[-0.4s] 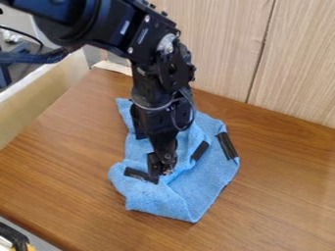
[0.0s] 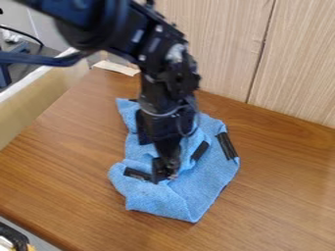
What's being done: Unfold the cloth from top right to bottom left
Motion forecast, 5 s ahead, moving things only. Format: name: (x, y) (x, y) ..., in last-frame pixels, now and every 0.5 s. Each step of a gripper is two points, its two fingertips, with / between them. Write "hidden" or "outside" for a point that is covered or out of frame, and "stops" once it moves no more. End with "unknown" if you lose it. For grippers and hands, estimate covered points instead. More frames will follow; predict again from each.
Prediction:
blue cloth with black tape: (174, 159) (174, 159) (174, 159) (174, 159) (173, 159) (168, 158) (160, 156) (132, 154) (125, 158) stops
black robot gripper: (144, 144)/(158, 183) (161, 146)/(176, 181) (179, 149)/(194, 180) (186, 150)/(199, 171) (185, 150)/(194, 158) (153, 137)/(159, 140) (99, 116)/(104, 120) (37, 128)/(46, 132) (15, 162)/(26, 166) (9, 166)/(35, 174) (4, 171)/(44, 181)

